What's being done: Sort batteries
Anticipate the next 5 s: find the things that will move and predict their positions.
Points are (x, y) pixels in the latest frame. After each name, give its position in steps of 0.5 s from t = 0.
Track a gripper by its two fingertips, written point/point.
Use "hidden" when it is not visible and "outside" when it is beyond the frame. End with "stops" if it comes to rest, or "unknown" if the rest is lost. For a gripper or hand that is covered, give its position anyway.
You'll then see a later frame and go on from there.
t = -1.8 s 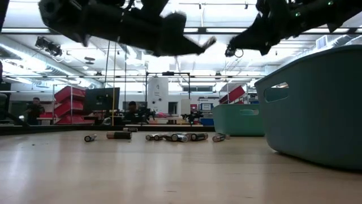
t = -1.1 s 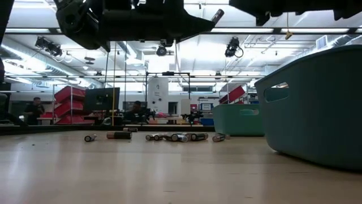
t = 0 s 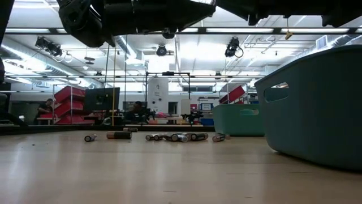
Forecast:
dark slim battery: (214, 2) hidden (218, 1) (221, 17) (227, 43) (232, 68) (245, 95) hidden hidden hidden hidden
robot's left gripper: (212, 12)/(213, 10) (218, 6)/(219, 5) (217, 10)/(219, 8) (218, 11)/(219, 10) (216, 21)/(220, 16) (208, 58)/(214, 55) (205, 62)/(212, 59) (205, 63)/(211, 61) (202, 72)/(209, 71) (182, 109)/(185, 111) (159, 127)/(162, 129)
robot's right gripper: outside/(218, 3) outside/(218, 2) outside/(218, 1) outside (218, 3)/(218, 4) (228, 54)/(229, 54) (238, 93)/(239, 93) (249, 105)/(251, 106) (249, 105)/(251, 106) (241, 98)/(243, 99) (240, 97)/(242, 98)

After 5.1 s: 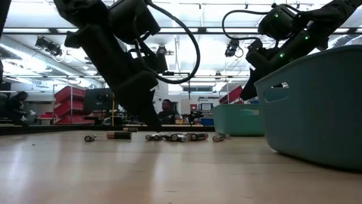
robot's left gripper: (156, 128)/(159, 131) (150, 128)/(153, 131) (148, 132)/(151, 135) (147, 133)/(150, 136) (147, 132)/(151, 135) (148, 131)/(152, 134) (148, 131)/(152, 134) (149, 130)/(153, 133) (148, 136)/(152, 140) (150, 139)/(153, 143) (152, 141)/(152, 141)

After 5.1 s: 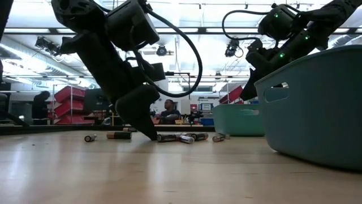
silver and black battery: (157, 137) (160, 120) (189, 77) (211, 33) (217, 15) (218, 12) (218, 11) (217, 14) (217, 17) (228, 63) (247, 104)
robot's left gripper: (153, 140)/(153, 140) (157, 120)/(157, 121) (190, 73)/(191, 73) (203, 41)/(204, 41) (212, 20)/(212, 20) (213, 16)/(213, 15) (213, 15)/(214, 15) (213, 16)/(213, 16) (213, 18)/(213, 18) (198, 42)/(199, 42) (194, 46)/(196, 46)
robot's right gripper: (240, 97)/(243, 98) (238, 94)/(240, 96) (221, 60)/(222, 63) (219, 13)/(218, 17) outside/(219, 4) outside/(219, 4) (219, 1)/(218, 6) (218, 4)/(217, 7) (217, 8)/(217, 9) (226, 60)/(226, 60) (245, 102)/(245, 102)

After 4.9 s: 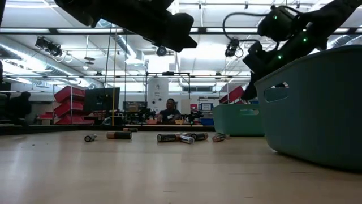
silver and black battery: (245, 103) (253, 112) hidden hidden hidden hidden hidden hidden hidden hidden hidden
robot's left gripper: (195, 45)/(196, 45) (191, 59)/(192, 59) (189, 64)/(191, 64) (186, 79)/(187, 80) (175, 102)/(175, 102) (183, 103)/(182, 103) (190, 101)/(187, 105) (197, 115)/(193, 122) (189, 135)/(184, 143) (186, 141)/(180, 147) (181, 146)/(177, 149)
robot's right gripper: (242, 98)/(243, 98) (247, 104)/(248, 105) (246, 104)/(248, 105) (242, 100)/(244, 101) (239, 97)/(241, 99) (234, 88)/(235, 89) (243, 60)/(244, 63) (251, 52)/(251, 55) stops

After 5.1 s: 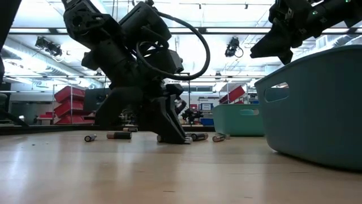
silver and black battery: (182, 140) (186, 140) (187, 139) (187, 139) (187, 139) (187, 139) (188, 139) (190, 139) (194, 139) (191, 139) (191, 139)
robot's left gripper: (180, 147)/(178, 148) (189, 139)/(189, 140) (188, 140)/(188, 141) (194, 132)/(192, 136) (186, 138)/(183, 143) (184, 141)/(183, 145) (183, 146)/(182, 149) (187, 143)/(187, 144) (194, 137)/(194, 138) (197, 127)/(197, 128) (193, 133)/(191, 137)

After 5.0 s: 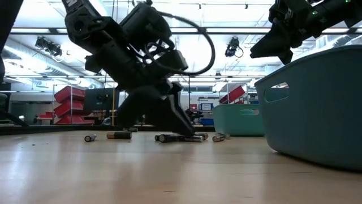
robot's left gripper: (193, 133)/(191, 137) (195, 131)/(193, 135) (188, 138)/(186, 142) (186, 140)/(184, 143) (185, 141)/(185, 141) (192, 136)/(192, 136) (195, 131)/(194, 134) (197, 142)/(196, 148) (191, 150)/(191, 151) (195, 137)/(195, 137) (197, 130)/(197, 130)
robot's right gripper: (251, 52)/(251, 55) (251, 52)/(251, 55) (251, 52)/(251, 55) (251, 52)/(251, 55) (251, 52)/(251, 55) (251, 52)/(251, 55) (251, 52)/(251, 55) (250, 55)/(250, 58) (247, 62)/(247, 64) stops

